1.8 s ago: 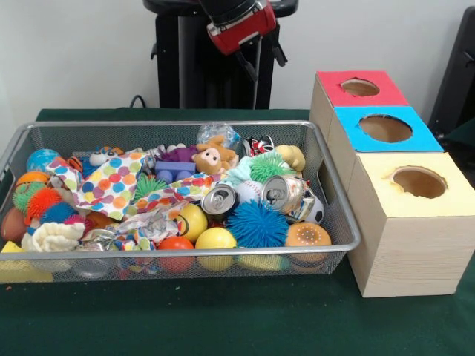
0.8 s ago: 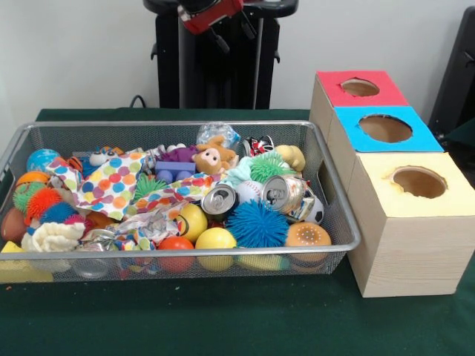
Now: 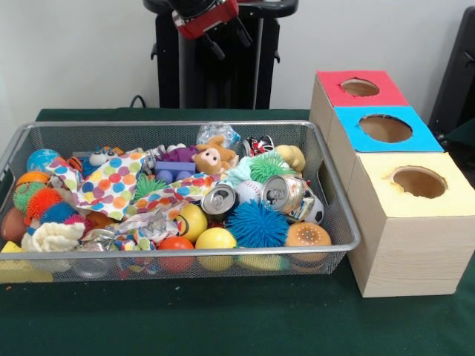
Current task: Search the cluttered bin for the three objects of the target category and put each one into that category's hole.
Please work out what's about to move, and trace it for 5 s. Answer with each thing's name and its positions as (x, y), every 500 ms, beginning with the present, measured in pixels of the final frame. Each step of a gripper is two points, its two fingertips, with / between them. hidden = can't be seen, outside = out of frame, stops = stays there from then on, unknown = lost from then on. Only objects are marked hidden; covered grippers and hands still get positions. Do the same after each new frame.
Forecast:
gripper: (243, 48)/(223, 59) (241, 61)/(221, 71) (240, 65)/(220, 75) (236, 71)/(215, 79) (238, 78)/(217, 86) (244, 81)/(224, 89) (249, 85)/(229, 92) (247, 103)/(228, 110) (245, 113)/(225, 120) (245, 118)/(225, 125) (249, 124)/(229, 131)

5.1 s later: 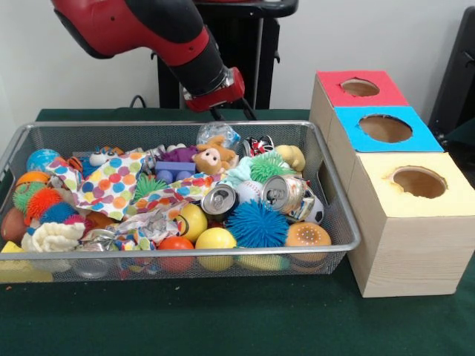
gripper: (249, 124)/(229, 131) (245, 125)/(226, 132) (230, 120)/(210, 127) (217, 113)/(196, 119) (220, 112)/(198, 117) (228, 113)/(206, 115) (222, 107)/(201, 105) (210, 88)/(189, 84) (201, 98)/(179, 93) (197, 105)/(177, 100) (198, 118)/(178, 112)

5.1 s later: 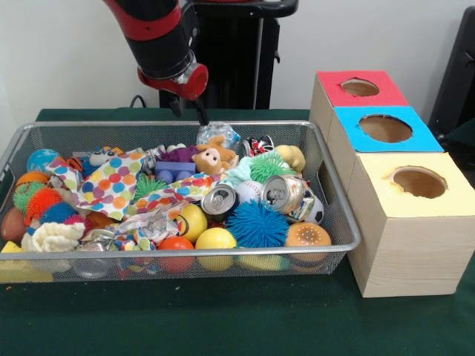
gripper: (197, 123)/(177, 117) (199, 134)/(179, 127) (195, 130)/(175, 122) (182, 129)/(162, 121) (175, 129)/(155, 120) (180, 126)/(159, 117) (189, 120)/(167, 111) (203, 117)/(181, 107) (206, 121)/(185, 111) (206, 127)/(187, 116) (197, 133)/(182, 120)

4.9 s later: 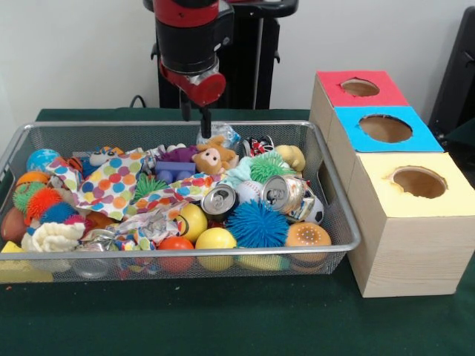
gripper: (200, 133)/(185, 120) (179, 129)/(166, 116) (160, 123)/(146, 109) (156, 120)/(141, 106) (168, 119)/(152, 105) (166, 118)/(150, 104) (173, 118)/(157, 103) (183, 120)/(166, 105) (181, 121)/(165, 106) (179, 116)/(163, 101) (182, 120)/(167, 104)

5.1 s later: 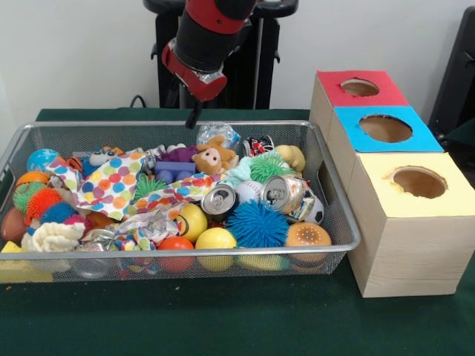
gripper: (182, 121)/(167, 106) (178, 130)/(163, 114) (182, 137)/(167, 121) (189, 140)/(174, 124) (188, 142)/(173, 126) (187, 143)/(173, 127) (186, 145)/(172, 129) (196, 147)/(182, 131) (200, 148)/(185, 132) (200, 147)/(186, 131) (210, 146)/(194, 130)

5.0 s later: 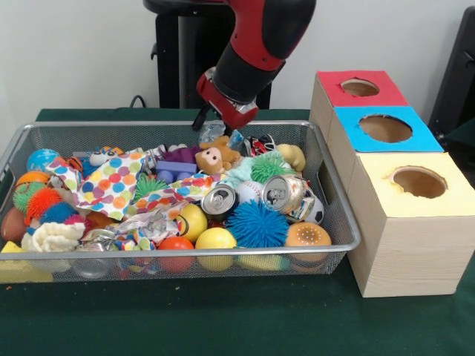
crushed clear plastic bottle: (221, 135) (223, 134) (227, 141) (230, 142) (216, 147) stops
gripper: (210, 146)/(194, 130) (212, 145)/(197, 129) (204, 136)/(204, 136) (207, 135)/(207, 135) (211, 106)/(211, 106) (214, 82)/(214, 82) (160, 115)/(160, 115) (137, 127)/(137, 127) (150, 130)/(150, 130) (151, 130)/(151, 130) (158, 135)/(158, 135)

